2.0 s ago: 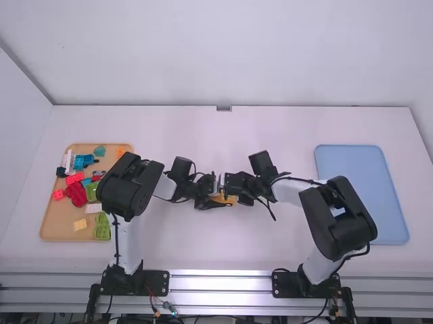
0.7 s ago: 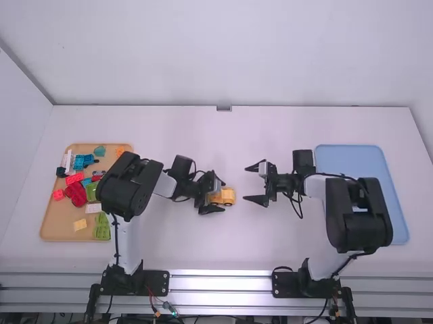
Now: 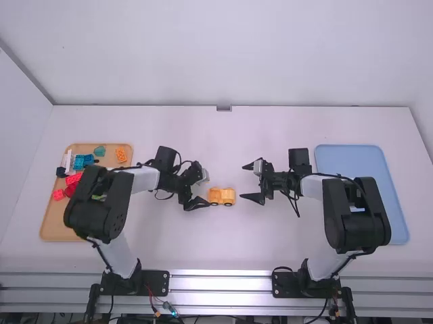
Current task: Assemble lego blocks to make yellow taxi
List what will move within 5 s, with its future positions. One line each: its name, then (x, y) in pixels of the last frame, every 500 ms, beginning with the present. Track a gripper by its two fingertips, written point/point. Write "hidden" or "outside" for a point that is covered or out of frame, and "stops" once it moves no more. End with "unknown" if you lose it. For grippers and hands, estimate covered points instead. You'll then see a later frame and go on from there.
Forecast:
robot's left gripper: (207, 183)/(210, 205) (157, 165)/(177, 174) (104, 203)/(119, 176) (83, 224)/(87, 194) (80, 233)/(79, 206) (84, 232)/(84, 214) (82, 230)/(81, 217) (83, 233)/(82, 220) (82, 229)/(81, 222) (85, 217)/(84, 209) (132, 189)/(132, 181)

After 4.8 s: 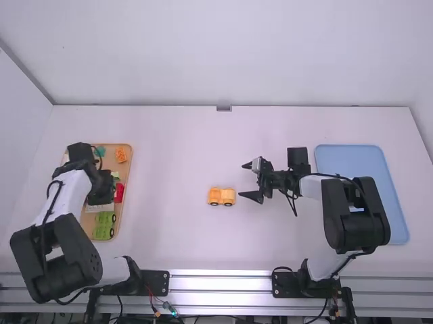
robot's left gripper: (109, 198)/(109, 190) (163, 187)/(164, 179) (184, 195)/(185, 188) (193, 196)/(194, 189) (194, 205)/(195, 183) (185, 192)/(195, 168) (175, 146)/(202, 157) (194, 159)/(192, 183) (189, 173)/(189, 199) (191, 184)/(192, 204) (193, 189)/(194, 203)

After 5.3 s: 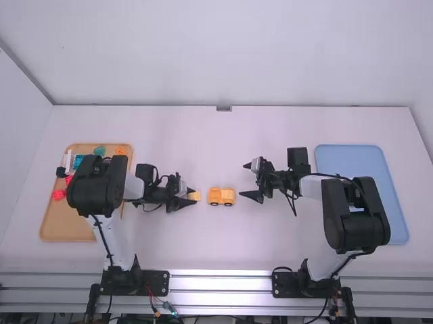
yellow lego brick: (194, 196) (194, 193) (197, 190) (212, 193) stops
robot's left gripper: (196, 193)/(197, 202) (195, 191)/(196, 198) (198, 188)/(199, 195) (211, 190)/(211, 198) (215, 187)/(215, 195) (216, 191)/(215, 199) (217, 192)/(216, 200) (217, 191)/(216, 198) (217, 187)/(216, 203) (217, 188)/(217, 188) (219, 195)/(219, 195)
robot's right gripper: (240, 192)/(243, 167) (239, 194)/(242, 169) (228, 204)/(229, 178) (222, 209)/(225, 184) (221, 206)/(223, 185) (220, 203)/(221, 191) stops

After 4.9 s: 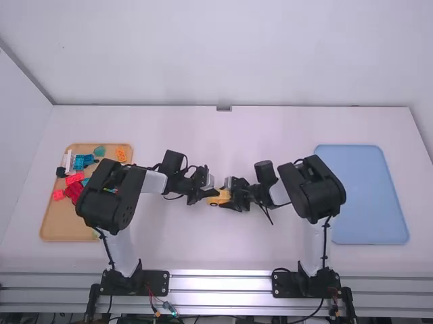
orange lego brick: (121, 155) (121, 155) (121, 155) hidden (121, 155) (121, 155) (121, 155) (121, 155) (123, 151) (172, 139) (202, 155)
robot's left gripper: (219, 194)/(219, 194) (219, 196)/(219, 196) (211, 179)/(212, 183) (156, 138)/(175, 149) (111, 151)/(138, 143) (99, 151)/(123, 142) (113, 157)/(128, 151) (118, 160)/(128, 156) (121, 160)/(126, 158) (141, 136)/(148, 136) (209, 157)/(211, 164)
robot's right gripper: (220, 204)/(220, 190) (220, 204)/(221, 190) (220, 204)/(220, 190) (220, 207)/(224, 183) (236, 203)/(246, 178) (238, 201)/(248, 177) (238, 201)/(248, 177) (238, 202)/(248, 177) (237, 197)/(247, 173) (230, 183)/(244, 161) (232, 175)/(235, 148)

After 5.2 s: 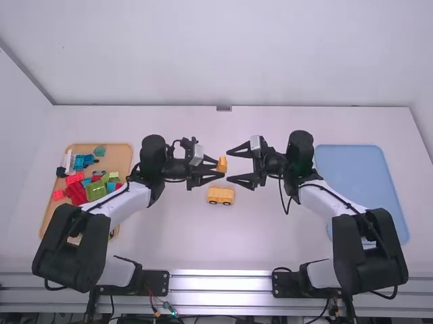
orange lego brick: (222, 165) (225, 169) (223, 168) (245, 169) (257, 185) hidden hidden (257, 193) (257, 193) (257, 193) (247, 188)
robot's left gripper: (223, 166)/(224, 173) (226, 171)/(226, 178) (226, 160)/(227, 186) (207, 154)/(222, 172) (193, 151)/(200, 178) (181, 150)/(186, 179) (181, 150)/(186, 179) (184, 153)/(189, 181) (208, 166)/(208, 195) (209, 168)/(208, 196) (210, 173)/(210, 200)
robot's right gripper: (228, 178)/(227, 154) (225, 176)/(224, 164) (224, 171)/(223, 162) (246, 160)/(251, 157) (252, 185)/(256, 179) (250, 193)/(251, 186) (251, 198)/(253, 185) (251, 194)/(253, 169) (257, 201)/(261, 176) (256, 200)/(258, 187) (256, 198)/(256, 192)

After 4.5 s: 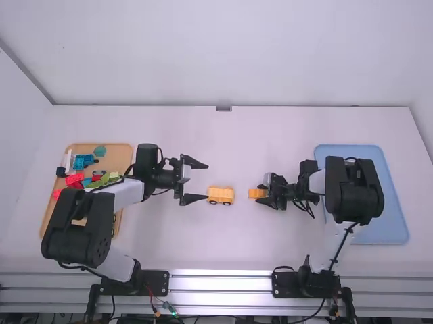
orange lego brick: (257, 193) (247, 188) (237, 183) (232, 185) (230, 189) (228, 191) (226, 192) stops
robot's left gripper: (209, 168)/(208, 196) (210, 173)/(210, 200) (218, 180)/(218, 205) (219, 184)/(218, 205) (218, 187)/(218, 204) stops
robot's right gripper: (256, 200)/(258, 187) (256, 198)/(256, 192) (239, 187)/(238, 181) (231, 187)/(232, 181) (230, 193)/(230, 187) (223, 194)/(224, 188) (224, 196)/(225, 190) (224, 197)/(224, 190) (221, 196)/(222, 190) (226, 197)/(227, 190) (222, 196)/(223, 189)

